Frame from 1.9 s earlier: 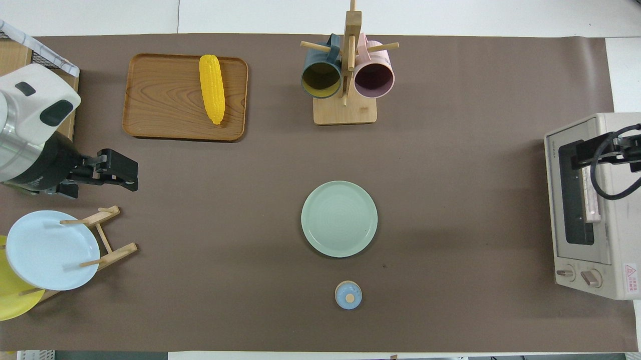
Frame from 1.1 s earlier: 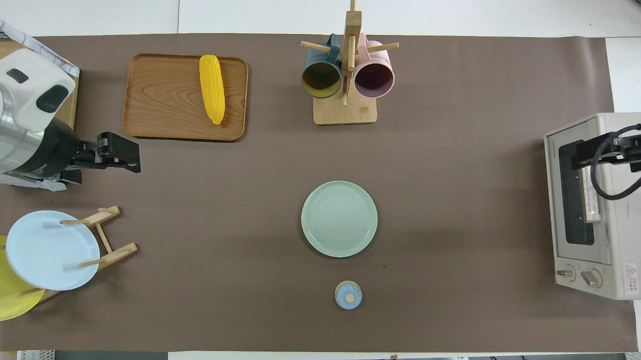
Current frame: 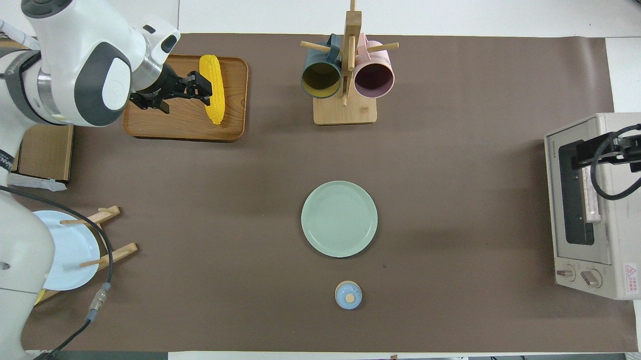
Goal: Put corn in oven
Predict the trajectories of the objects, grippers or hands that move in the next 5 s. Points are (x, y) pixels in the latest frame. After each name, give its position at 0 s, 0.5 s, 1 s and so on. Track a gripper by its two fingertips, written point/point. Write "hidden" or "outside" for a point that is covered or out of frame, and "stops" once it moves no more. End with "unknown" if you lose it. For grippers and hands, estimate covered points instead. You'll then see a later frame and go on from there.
yellow corn cob: (212, 89) (212, 89) (212, 89) (212, 89) (212, 89) (211, 89) (208, 89) (206, 90) (203, 87) (225, 119) (283, 181)
robot's left gripper: (205, 97)/(168, 105) (214, 84)/(177, 89) (215, 78)/(180, 83) (221, 79)/(187, 84) (220, 77)/(187, 82) (218, 77)/(188, 81) (216, 78)/(191, 82) (214, 79)/(195, 82) (212, 75)/(192, 79) (220, 96)/(197, 103) (303, 172)/(279, 180)

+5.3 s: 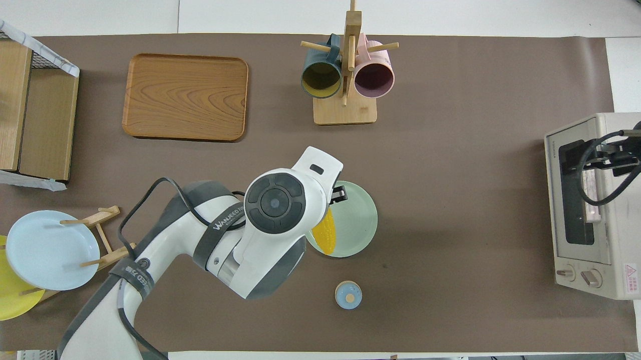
yellow corn cob: (322, 216) (338, 225) (344, 224) (342, 222) (338, 219) stops
oven door with glass window: (578, 190) (578, 190) (578, 190) (578, 190) (578, 190) (566, 191) (543, 193) (529, 195) (522, 196) stops
robot's left gripper: (329, 197)/(306, 203) (347, 207)/(325, 212) (351, 208)/(330, 213) (352, 209)/(331, 213) (352, 203)/(316, 211) (277, 162)/(241, 176) (192, 142)/(149, 156) (145, 159)/(97, 170) (142, 194)/(91, 200) (134, 164)/(82, 172) (137, 164)/(85, 172)
robot's right gripper: (614, 167)/(565, 167) (573, 173)/(570, 173) (586, 181)/(585, 181) (593, 185)/(593, 185) (592, 187)/(592, 187) (576, 187)/(576, 187) (517, 188)/(517, 188) (491, 188)/(490, 188) (481, 189)/(480, 189) (469, 183)/(468, 183) (430, 174)/(412, 174)

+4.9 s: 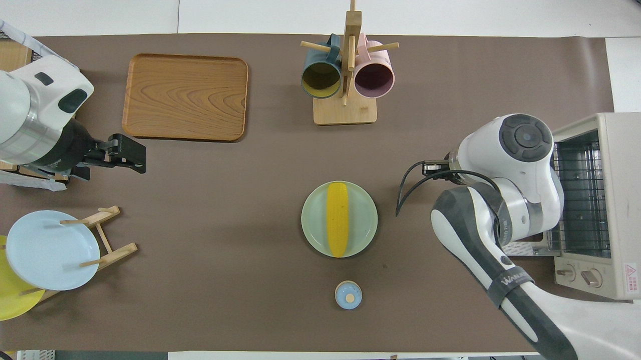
yellow corn cob: (338, 219) (338, 219) (338, 219) (339, 218) (344, 215) (361, 206) (421, 189) (516, 182) (563, 191) (576, 196) hidden
pale green plate: (340, 218) (340, 218) (340, 218) (340, 218) (341, 216) (357, 208) (418, 186) (512, 177) (556, 187) (571, 193) hidden
robot's right gripper: (443, 175)/(434, 175) (392, 176)/(351, 176) (314, 192)/(277, 189) (313, 199)/(291, 198) (311, 210)/(300, 209) (317, 210)/(316, 210) (372, 183)/(371, 183) (472, 170)/(471, 170) (508, 186)/(507, 186) (529, 190)/(528, 190) (544, 193)/(537, 194)

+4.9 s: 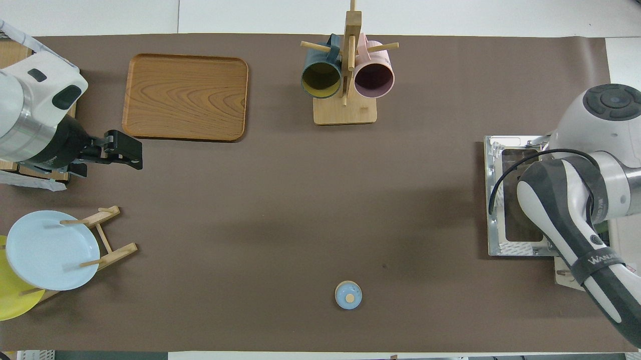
pale green plate: hidden hidden hidden (574, 195) (574, 195) (574, 195) (579, 195) (584, 195) hidden (602, 195) (602, 195)
oven door with glass window: (521, 196) (521, 196) (521, 196) (521, 196) (521, 196) (521, 196) (527, 195) (550, 192) (576, 190) stops
robot's right gripper: (543, 193)/(541, 193) (544, 192)/(530, 194) (530, 177)/(513, 180) (473, 177)/(473, 177) (469, 188)/(469, 188) (477, 192)/(477, 192) (485, 193)/(485, 193) (522, 188)/(522, 188) (589, 185)/(588, 185) (603, 178)/(586, 181) (602, 163)/(572, 167)

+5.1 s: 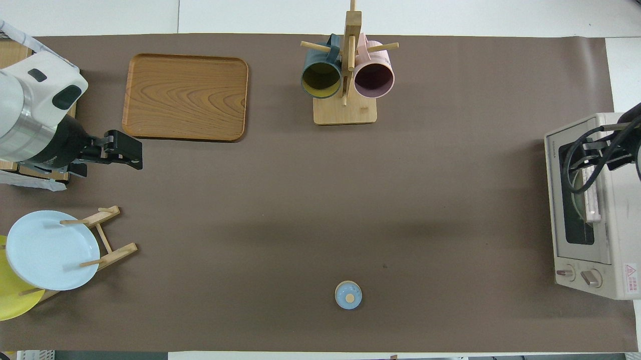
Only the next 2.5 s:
robot's right gripper: (609, 162)/(567, 167) (619, 156)/(564, 163) (614, 154)/(557, 162) (615, 157)/(558, 163) (638, 171)/(580, 174) outside/(590, 165)

